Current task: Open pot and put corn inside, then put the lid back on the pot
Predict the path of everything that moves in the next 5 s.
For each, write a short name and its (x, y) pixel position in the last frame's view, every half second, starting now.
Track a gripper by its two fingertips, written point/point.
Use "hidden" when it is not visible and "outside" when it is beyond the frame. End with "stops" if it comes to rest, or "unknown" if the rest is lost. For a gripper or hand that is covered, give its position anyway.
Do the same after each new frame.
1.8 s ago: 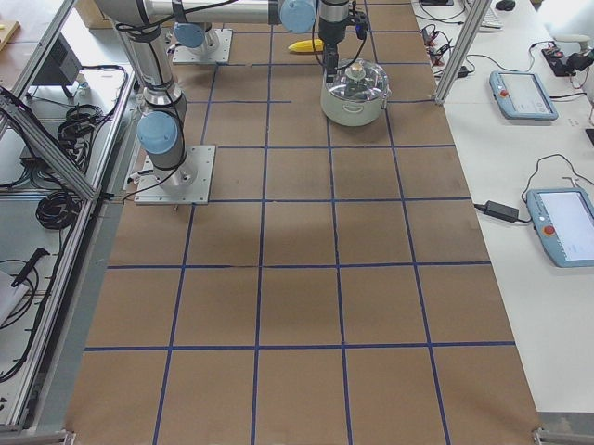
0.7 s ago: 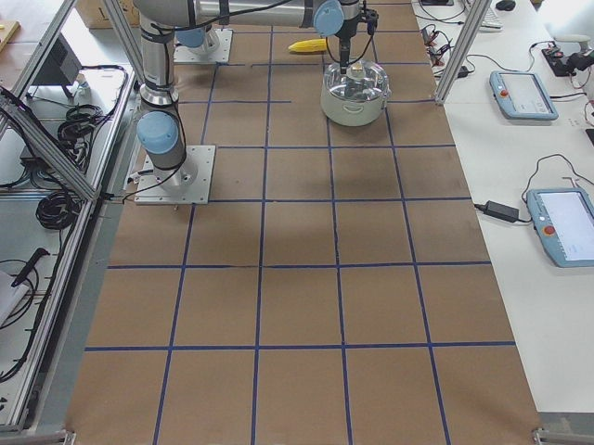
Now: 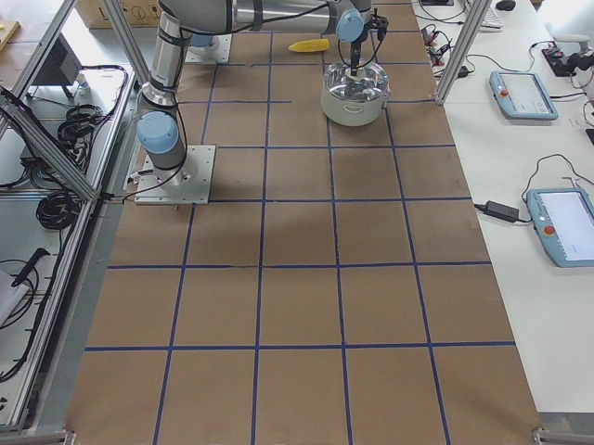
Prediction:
glass pot lid: (356, 80) (356, 80) (356, 80) (361, 83) (369, 89) (376, 95) (377, 108) (371, 128) (366, 142) stops
yellow corn cob: (308, 45) (308, 45) (308, 45) (309, 44) (310, 43) (310, 41) (317, 34) (330, 23) (340, 15) hidden hidden
right gripper: (354, 75)/(354, 68) (355, 76)/(355, 69) (357, 77)/(357, 71) (362, 80)/(362, 74) (371, 85)/(371, 79) (381, 89)/(380, 84) (382, 102)/(382, 97) (377, 121)/(376, 116) (373, 135)/(372, 130) stops
left gripper: outside outside (323, 41)/(323, 34) (323, 41)/(323, 34) (324, 41)/(324, 35) (325, 41)/(325, 35) (333, 35)/(333, 29) (348, 23)/(348, 17) (360, 20)/(360, 14) (364, 40)/(364, 34) (367, 60)/(367, 53)

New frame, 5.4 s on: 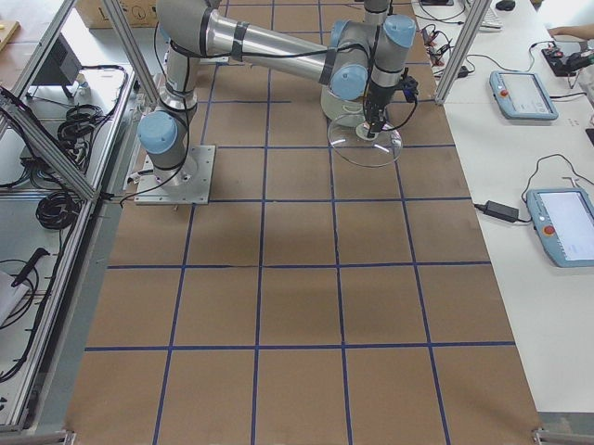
glass pot lid: (365, 142) (366, 118) (366, 93) (367, 79) (368, 75) (368, 71) (363, 74) (359, 76) stops
right gripper: (370, 136)/(369, 131) (369, 112)/(369, 107) (368, 88)/(368, 83) (368, 74)/(368, 69) (369, 70)/(369, 65) (370, 66)/(370, 61) (365, 69)/(365, 64) (361, 71)/(361, 66) stops

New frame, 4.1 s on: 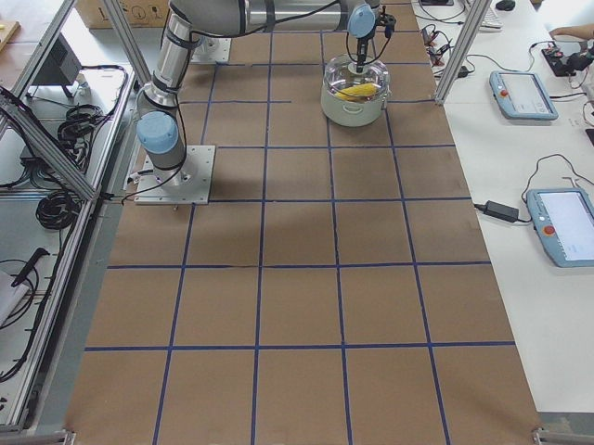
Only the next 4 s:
right gripper: (359, 72)/(359, 68) (359, 74)/(359, 69) (359, 75)/(359, 70) (358, 76)/(358, 71) (358, 77)/(358, 71) (358, 78)/(358, 71) (367, 79)/(367, 72) (358, 79)/(358, 72) (339, 79)/(339, 72)

